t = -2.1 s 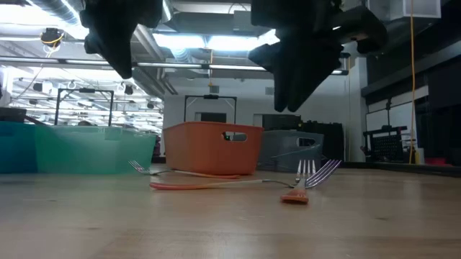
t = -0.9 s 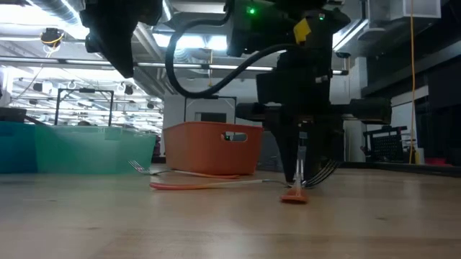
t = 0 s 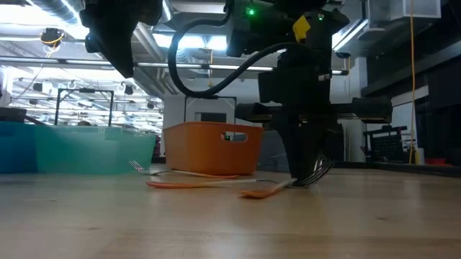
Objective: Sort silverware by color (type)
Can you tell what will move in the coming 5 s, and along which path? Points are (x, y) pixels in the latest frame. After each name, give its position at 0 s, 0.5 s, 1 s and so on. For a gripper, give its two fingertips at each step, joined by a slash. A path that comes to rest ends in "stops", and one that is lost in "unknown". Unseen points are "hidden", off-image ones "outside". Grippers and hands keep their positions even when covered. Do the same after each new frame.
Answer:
orange-handled fork: (283, 184) (283, 184) (237, 129) (191, 94) (177, 79) (165, 60) (153, 40) (148, 37) (147, 38) (148, 39) (142, 39)
robot's left gripper: (130, 76)/(130, 76) (134, 74)/(134, 74) (154, 63)/(155, 63) (158, 54)/(160, 49) (151, 52)/(154, 42) (144, 48)/(146, 37) (144, 48)/(147, 37) (144, 48)/(147, 38) (143, 45)/(143, 45) (146, 43)/(146, 43) (137, 49)/(137, 49)
robot's right gripper: (298, 186)/(297, 186) (298, 182)/(298, 182) (250, 132)/(250, 132) (212, 98)/(212, 98) (205, 90)/(205, 90) (197, 72)/(197, 72) (186, 49)/(186, 49) (185, 46)/(185, 46) (184, 47)/(184, 47) (184, 48)/(182, 45) (198, 47)/(194, 38)

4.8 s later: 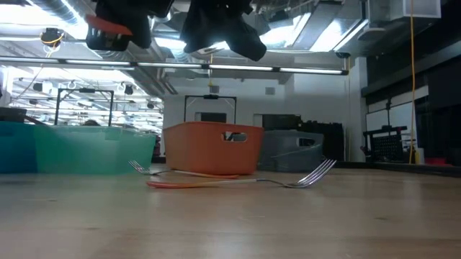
orange-handled fork: (151, 40) (117, 39) (39, 57) (3, 94) (6, 106) (7, 115) hidden hidden hidden hidden hidden
robot's left gripper: (146, 45)/(146, 45) (114, 42)/(114, 42) (32, 58)/(32, 58) outside outside outside outside outside outside outside outside
robot's right gripper: (187, 51)/(184, 42) (232, 59)/(227, 52) (259, 76)/(253, 72) (254, 77)/(248, 73) (243, 72)/(237, 68) (243, 72)/(237, 68) (242, 72)/(237, 68) (245, 73)/(239, 70) (249, 72)/(242, 70) (242, 68)/(235, 67) (257, 75)/(250, 76)

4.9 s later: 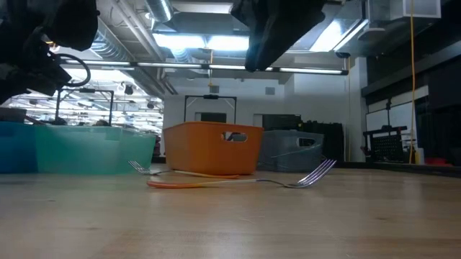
robot's left gripper: outside outside (18, 88)/(21, 89) (26, 89)/(30, 89) (28, 88)/(31, 89) (33, 88)/(36, 88) (34, 88)/(37, 88) (34, 88)/(37, 88) (35, 88)/(38, 88) (36, 88)/(39, 88) (39, 88)/(42, 88)
robot's right gripper: (256, 71)/(248, 72) (259, 130)/(253, 128) (259, 158)/(252, 154) (259, 170)/(252, 167) (254, 168)/(249, 166) (252, 178)/(247, 176) (246, 176)/(241, 174) (242, 175)/(236, 173) (243, 193)/(237, 191) (243, 193)/(238, 192) (239, 191)/(239, 191)

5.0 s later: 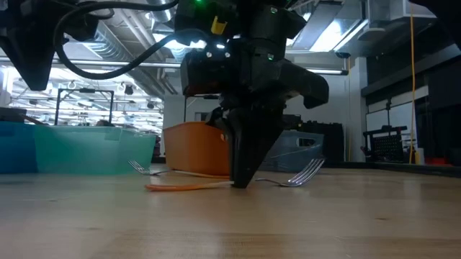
orange-handled fork: (234, 182) (168, 117) (132, 78) (116, 58) (103, 41) (103, 41) (103, 41) (102, 41) (98, 44) (74, 50) (14, 68)
robot's left gripper: (39, 88)/(42, 88) (42, 84)/(46, 82) (89, 43)/(92, 35) (90, 42)/(94, 35) (95, 44)/(99, 37) (96, 46)/(99, 39) (98, 42)/(98, 41) (99, 42)/(99, 42) (100, 46)/(100, 46) (72, 52)/(72, 52) (3, 66)/(3, 66)
robot's right gripper: (239, 191)/(239, 191) (182, 129)/(182, 129) (141, 73)/(141, 73) (128, 58)/(128, 58) (119, 46)/(119, 46) (120, 47)/(120, 47) (120, 47)/(120, 47) (120, 48)/(120, 47) (123, 55)/(122, 46) (185, 72)/(181, 66) (199, 95)/(197, 91)

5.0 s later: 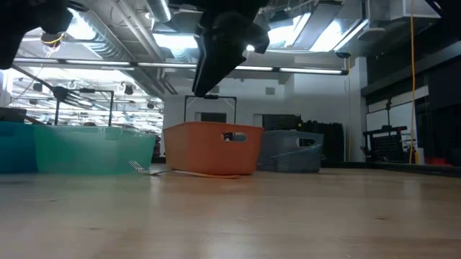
orange-handled fork: (14, 68) (1, 104) (1, 111) (1, 117) hidden hidden hidden hidden hidden hidden hidden
robot's left gripper: (3, 66)/(3, 66) outside outside outside outside outside outside/(2, 116) outside/(1, 116) outside (2, 114)/(6, 116) (2, 114)/(7, 116)
robot's right gripper: (199, 95)/(197, 91) (194, 92)/(192, 89) (185, 88)/(184, 85) (180, 86)/(179, 84) (180, 86)/(179, 84) (180, 86)/(179, 84) (167, 77)/(169, 78) (202, 105)/(203, 104) (253, 141)/(252, 135) (255, 148)/(258, 140) (243, 165)/(248, 158)

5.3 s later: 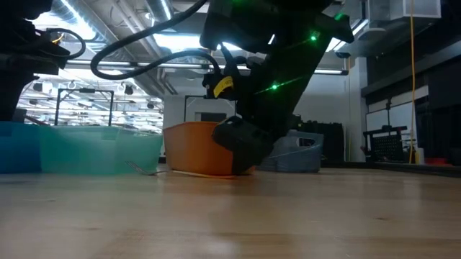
robot's right gripper: (235, 171)/(241, 164) (236, 176)/(241, 170) (235, 178)/(241, 172) (229, 160)/(234, 154) (230, 167)/(235, 160) (230, 177)/(235, 170) (223, 176)/(228, 169) (190, 164)/(193, 156) (192, 158)/(195, 150) (187, 167)/(190, 160) (187, 170)/(189, 162)

